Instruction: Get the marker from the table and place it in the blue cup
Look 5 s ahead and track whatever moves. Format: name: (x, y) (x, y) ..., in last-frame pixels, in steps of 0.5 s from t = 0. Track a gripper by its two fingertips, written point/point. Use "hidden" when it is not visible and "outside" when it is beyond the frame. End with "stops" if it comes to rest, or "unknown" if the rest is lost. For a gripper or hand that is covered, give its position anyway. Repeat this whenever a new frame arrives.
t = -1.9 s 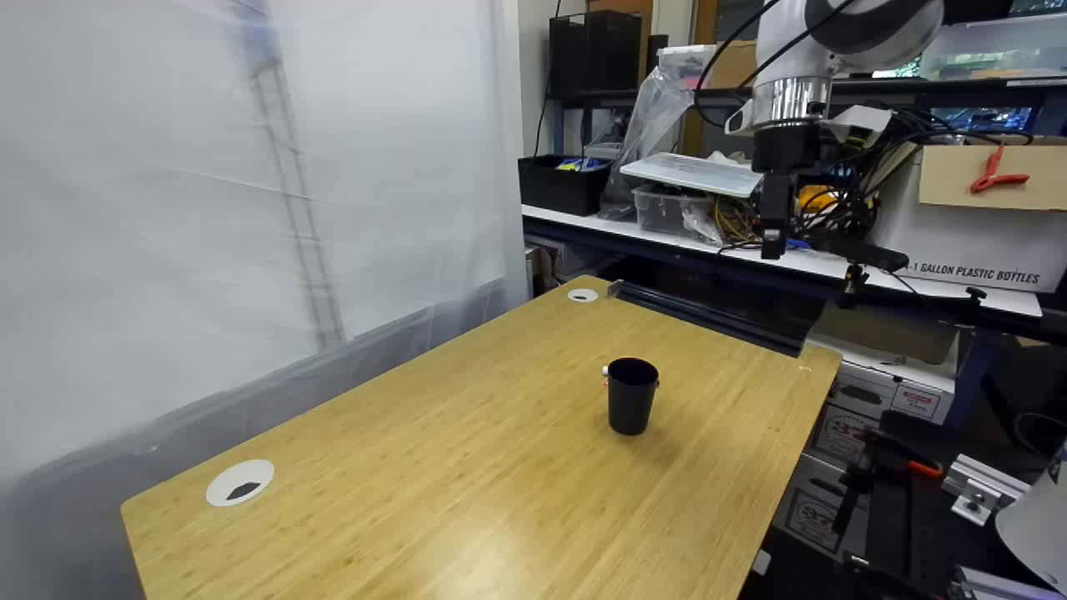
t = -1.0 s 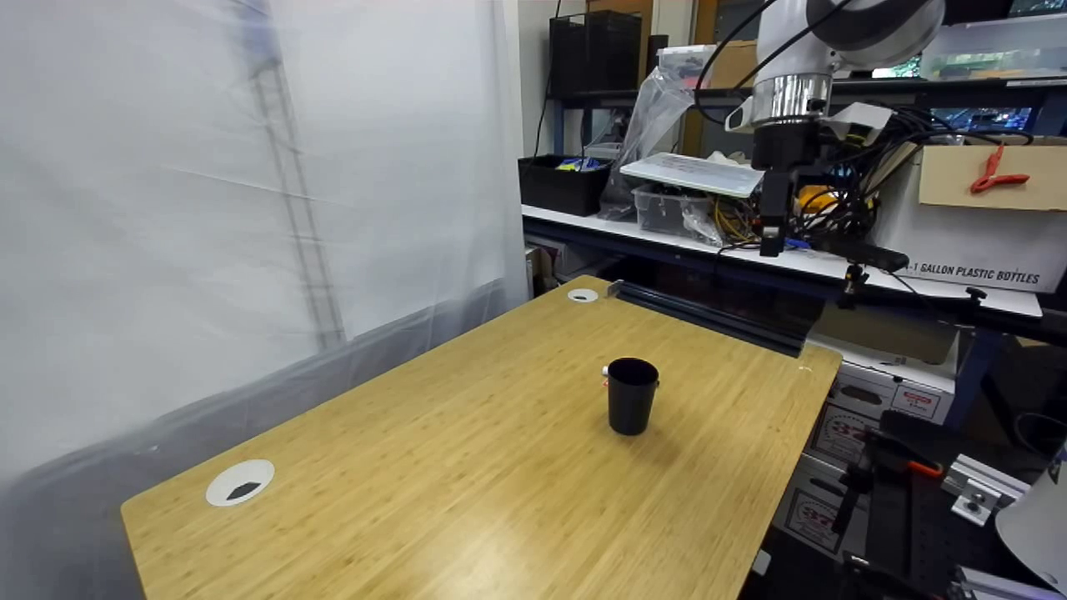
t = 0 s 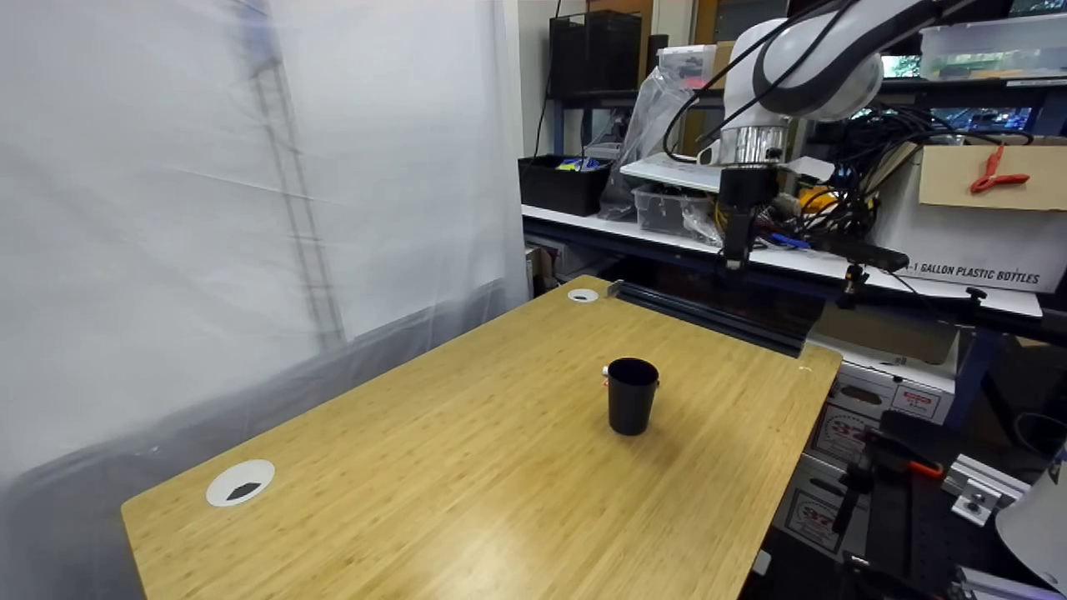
gripper: (738, 274)/(733, 284) (732, 299)/(724, 311) (719, 317)/(710, 332) (673, 315)/(661, 331) (667, 315)/(653, 331) (665, 322)/(652, 338) (654, 336)/(642, 353) (653, 352)/(643, 369) (655, 362)/(647, 381) (655, 369)/(650, 389) (654, 377)/(651, 389)

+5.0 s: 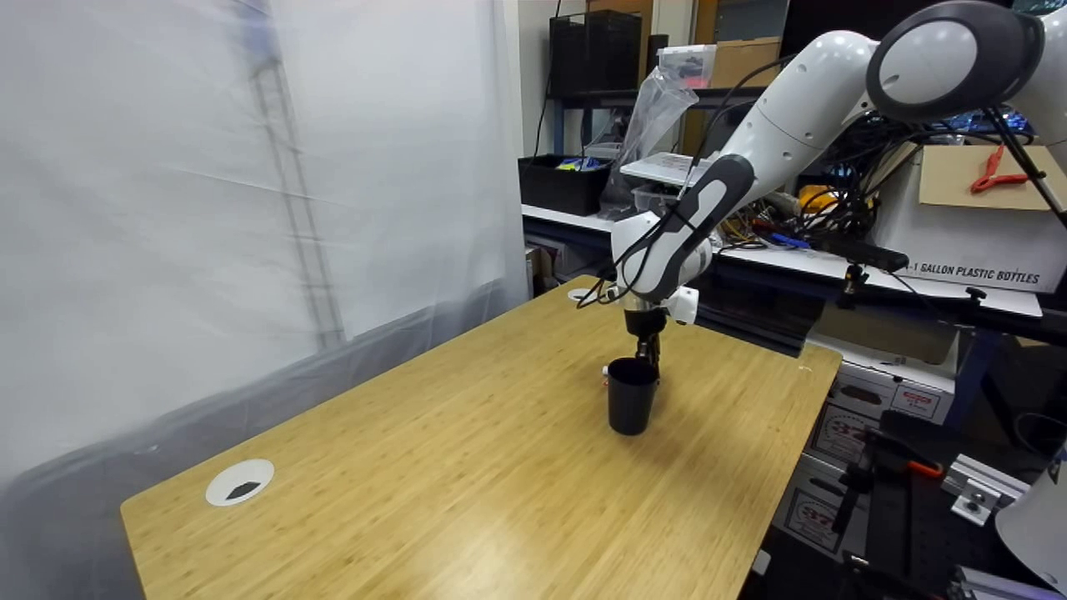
black and white marker: (630, 378) (627, 378) (621, 368) (611, 333) (607, 314) (615, 304) (633, 299) (642, 318) (644, 318) (649, 323) (654, 331)
gripper: (654, 377)/(651, 389) (650, 380)/(650, 385) (645, 371)/(644, 376) (632, 333)/(631, 337) (630, 316)/(629, 320) (635, 307)/(634, 311) (664, 294)/(664, 299) (675, 309)/(676, 316) (672, 302)/(674, 310) (680, 305)/(682, 312) (681, 307)/(683, 314)

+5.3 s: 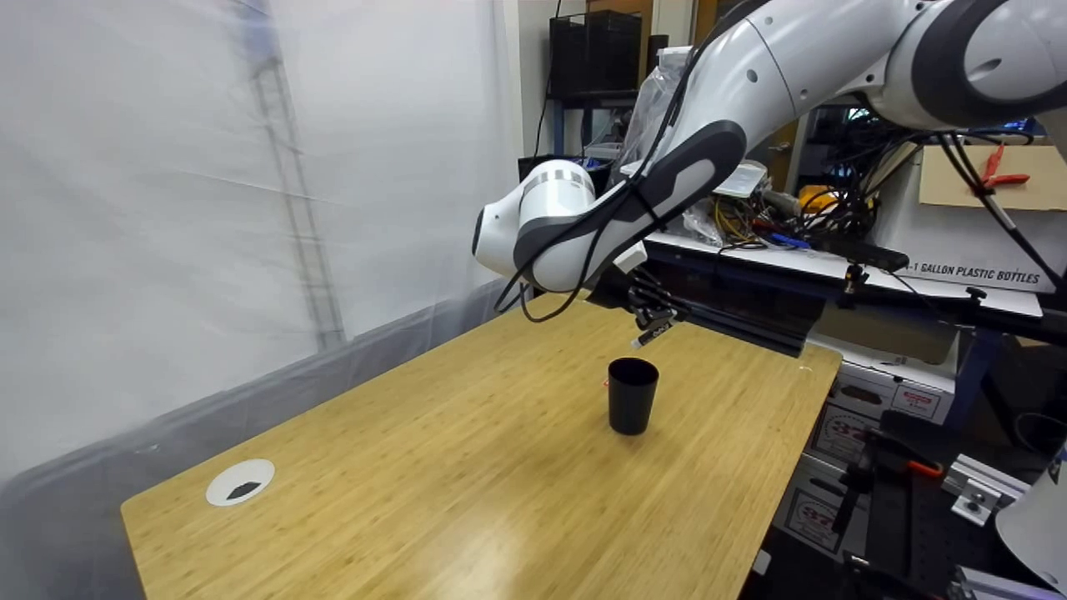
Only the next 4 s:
black and white marker: (654, 333) (645, 361) (636, 389) hidden hidden hidden hidden hidden hidden
gripper: (680, 309)/(683, 316) (679, 322)/(683, 329) (677, 325)/(682, 333) (668, 315)/(681, 342) (644, 297)/(655, 330) (631, 290)/(627, 316) (639, 299)/(626, 318) (654, 314)/(640, 331) (658, 315)/(643, 330)

